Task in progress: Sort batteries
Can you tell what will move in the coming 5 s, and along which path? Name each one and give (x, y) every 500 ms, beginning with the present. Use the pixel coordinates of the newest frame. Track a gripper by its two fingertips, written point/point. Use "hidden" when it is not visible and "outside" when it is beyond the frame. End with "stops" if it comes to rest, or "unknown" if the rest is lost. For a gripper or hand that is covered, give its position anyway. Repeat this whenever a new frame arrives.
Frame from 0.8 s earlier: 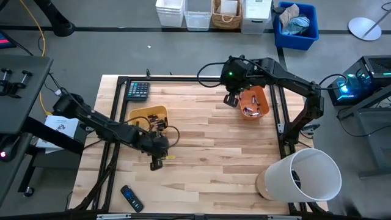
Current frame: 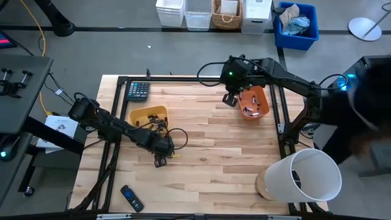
robot's left gripper: (161, 149)/(163, 155) (181, 141)/(181, 142) (218, 116)/(218, 117) (250, 101)/(250, 101) (247, 94)/(250, 99) (216, 93)/(216, 93) (168, 102)/(168, 102) (160, 113)/(160, 113) (160, 116)/(160, 116) (160, 116)/(160, 116) (158, 124)/(158, 124)
robot's right gripper: (226, 88)/(226, 88) (224, 90)/(224, 90) (230, 68)/(230, 68) (231, 62)/(231, 62) (231, 62)/(231, 62) (239, 72)/(239, 72) (239, 108)/(239, 108) (241, 108)/(241, 108) (242, 119)/(242, 119) (245, 129)/(245, 129) (244, 131)/(244, 131)

